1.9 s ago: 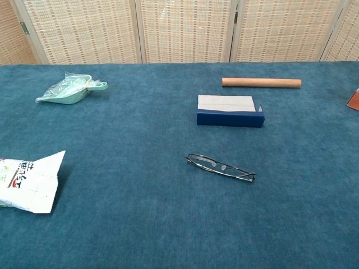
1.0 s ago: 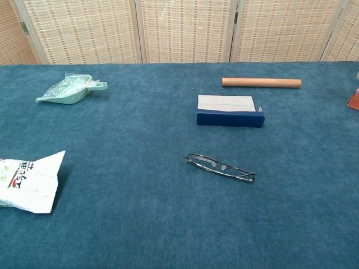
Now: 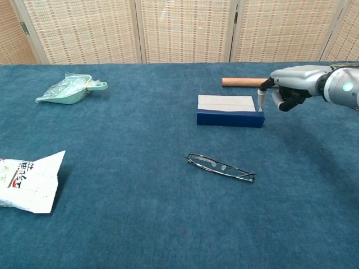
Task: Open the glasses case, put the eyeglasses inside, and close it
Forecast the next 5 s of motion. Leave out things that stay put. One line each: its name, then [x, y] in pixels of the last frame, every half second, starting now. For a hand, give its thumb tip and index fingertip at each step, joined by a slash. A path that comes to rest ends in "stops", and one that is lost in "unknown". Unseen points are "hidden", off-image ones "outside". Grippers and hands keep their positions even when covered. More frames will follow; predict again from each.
blue glasses case: [229, 112] [230, 113] [234, 121] [235, 122] [241, 123] [260, 122] [260, 122] [252, 126] [228, 123] [221, 125] [219, 126]
silver robot hand: [274, 93]/[261, 106] [261, 103]/[250, 115] [259, 117]/[246, 126] [230, 113]/[219, 124] [216, 110]/[207, 121] [248, 101]/[237, 108] [291, 106]/[272, 116] [257, 126]/[240, 136] [214, 114]/[204, 124] [217, 132]/[200, 117] [220, 156]/[201, 126]

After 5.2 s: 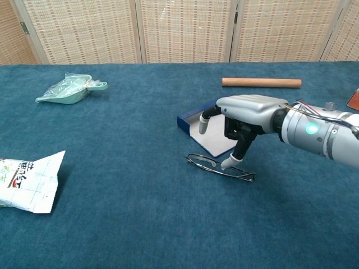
wire-frame eyeglasses: [220, 168] [220, 168] [224, 175] [224, 178] [225, 179] [229, 180] [231, 164] [229, 126] [220, 124] [216, 128] [216, 128]
silver robot hand: [222, 168]/[202, 133] [224, 188]/[201, 155] [234, 195]/[211, 167] [243, 185]/[222, 160] [228, 183]/[214, 164] [226, 177]/[223, 173] [229, 161]/[229, 157] [228, 123]/[227, 119] [222, 120]/[218, 116] [220, 125]/[203, 107] [210, 130]/[181, 91]

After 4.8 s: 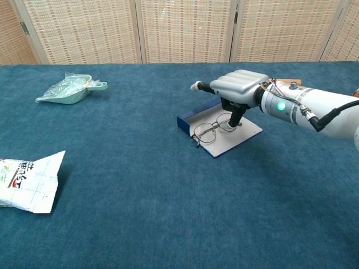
wire-frame eyeglasses: [216, 128] [216, 128] [216, 128] [223, 125] [229, 123] [228, 123] [226, 122] [215, 119] [208, 117] stops
silver robot hand: [220, 125]/[191, 89] [195, 139]/[166, 96] [185, 142]/[158, 99] [193, 137]/[167, 94] [203, 130]/[177, 88] [227, 124]/[199, 83] [229, 121]/[201, 85] [214, 116]/[188, 79] [205, 115]/[180, 76] [221, 133]/[201, 103] [228, 151]/[212, 128]

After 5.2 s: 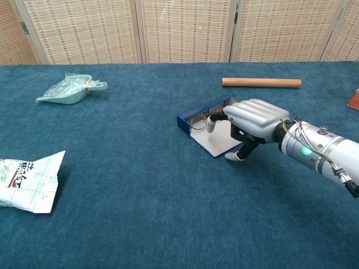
blue glasses case: [219, 126] [219, 126] [217, 125] [213, 118] [211, 115] [214, 111] [219, 123] [218, 127] [213, 126] [210, 127] [210, 127]
wire-frame eyeglasses: [208, 117] [208, 117] [207, 117] [205, 112] [205, 112] [211, 108] [217, 123] [216, 129] hidden hidden hidden
silver robot hand: [225, 156]/[210, 132] [221, 156]/[205, 134] [217, 156]/[201, 135] [211, 141]/[200, 129] [210, 131]/[203, 123] [218, 123]/[217, 118] [230, 130]/[229, 125] [221, 127]/[219, 122] [202, 121]/[195, 111] [198, 117]/[169, 87] [206, 119]/[177, 83]

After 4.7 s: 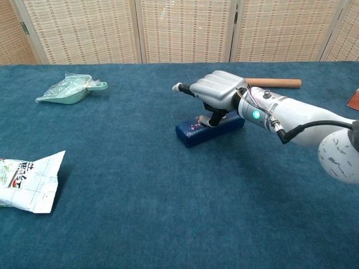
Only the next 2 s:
silver robot hand: [200, 118]/[173, 89] [210, 119]/[180, 78] [215, 127]/[196, 104] [217, 129]/[205, 114] [233, 120]/[211, 87]

